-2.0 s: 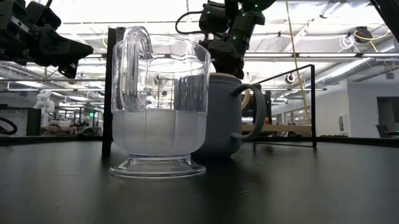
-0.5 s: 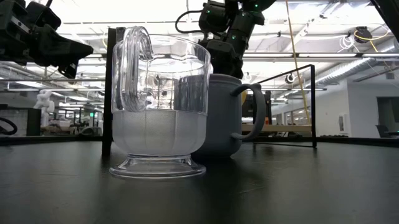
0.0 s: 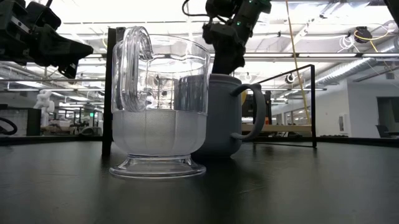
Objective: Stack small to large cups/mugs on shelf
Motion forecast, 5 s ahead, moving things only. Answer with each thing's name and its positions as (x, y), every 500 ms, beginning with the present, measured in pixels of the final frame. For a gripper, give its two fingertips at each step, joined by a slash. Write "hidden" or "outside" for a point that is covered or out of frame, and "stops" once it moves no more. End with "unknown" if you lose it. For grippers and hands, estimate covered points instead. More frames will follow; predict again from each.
right gripper: (212, 80)/(225, 78) (221, 65)/(218, 58) (224, 30)/(227, 25) (238, 17)/(237, 13) (260, 11)/(261, 7) (284, 5)/(288, 3) (298, 11)/(301, 9) (302, 35)/(305, 34) (303, 42)/(306, 41) (303, 42)/(306, 40) (303, 37)/(306, 35)

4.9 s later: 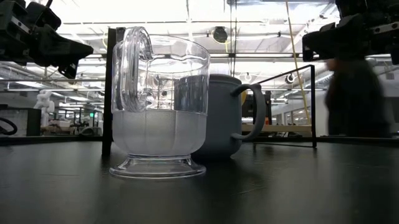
left gripper: (93, 50)/(90, 48) (93, 44)/(90, 41) (92, 28)/(90, 25) (92, 20)/(89, 17) (96, 21)/(94, 18) (117, 20)/(115, 17) (139, 15)/(138, 12) (156, 10)/(155, 7) (173, 6)/(172, 3) (180, 4)/(179, 1) (185, 3)/(183, 1)
right gripper: (303, 37)/(306, 35) (303, 38)/(306, 36) (303, 39)/(306, 37) (303, 39)/(306, 37) (303, 40)/(306, 38) (303, 41)/(306, 39) (303, 42)/(306, 40) stops

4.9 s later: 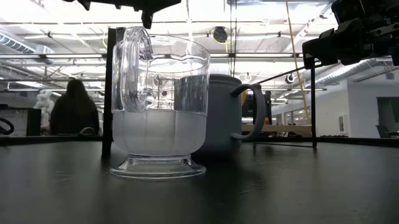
left gripper: (181, 2)/(179, 0) (202, 8)/(200, 5) (217, 19)/(217, 16) (216, 40)/(219, 38) (208, 55)/(213, 54) (203, 66)/(211, 65) (201, 67)/(212, 66) (200, 66)/(214, 66) (199, 67)/(213, 67) (198, 69)/(211, 68) (196, 70)/(210, 70)
right gripper: (302, 45)/(305, 43) (302, 44)/(305, 42) (302, 43)/(305, 41) (302, 43)/(305, 41) (302, 45)/(305, 43) (307, 50)/(310, 48) (306, 48)/(309, 46) (303, 43)/(307, 41) (304, 38)/(307, 35) (305, 32)/(308, 29) (306, 26)/(309, 23)

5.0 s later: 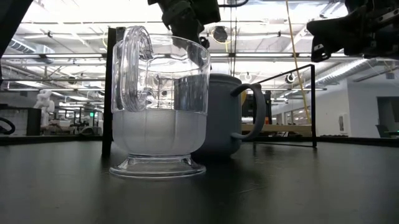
pale yellow mug: (220, 100) (220, 100) (220, 99) (219, 99) (219, 99) hidden (182, 81) (176, 71) (170, 61) (167, 67) (164, 73)
left gripper: (196, 70)/(210, 70) (199, 81)/(212, 79) (200, 86)/(211, 84) (201, 87)/(209, 85) (196, 85)/(202, 84) (184, 78)/(188, 77) (171, 68)/(175, 65) (163, 58)/(167, 55) (155, 48)/(160, 45) (151, 54)/(156, 51) (147, 59)/(152, 57)

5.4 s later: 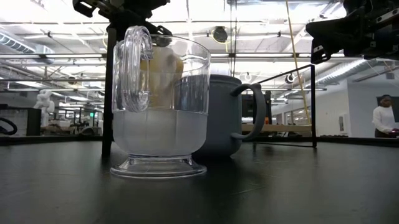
pale yellow mug: (161, 77) (159, 88) stops
left gripper: (143, 64)/(148, 62) (140, 75)/(146, 73) (140, 75)/(146, 73) (141, 76)/(146, 74) (141, 76)/(148, 74) (140, 76)/(151, 74) (139, 76)/(154, 74) (138, 75)/(156, 73) (138, 74)/(156, 72) (138, 67)/(155, 65) (138, 40)/(150, 38)

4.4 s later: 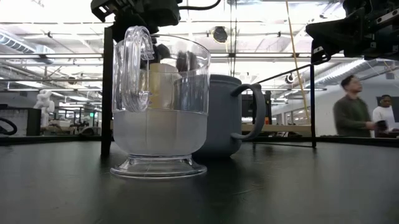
left gripper: (138, 73)/(156, 71) (138, 46)/(151, 44) (138, 18)/(145, 16) (138, 2)/(142, 0) outside outside (92, 4)/(87, 3) (93, 24)/(89, 22) (87, 50)/(80, 43) (84, 58)/(78, 49) (83, 62)/(78, 53)
right gripper: (305, 28)/(309, 26) (305, 29)/(308, 27) (305, 30)/(308, 28) (305, 32)/(308, 29) (305, 34)/(309, 31) (305, 34)/(309, 32) (305, 37)/(309, 34) (305, 39)/(309, 37) stops

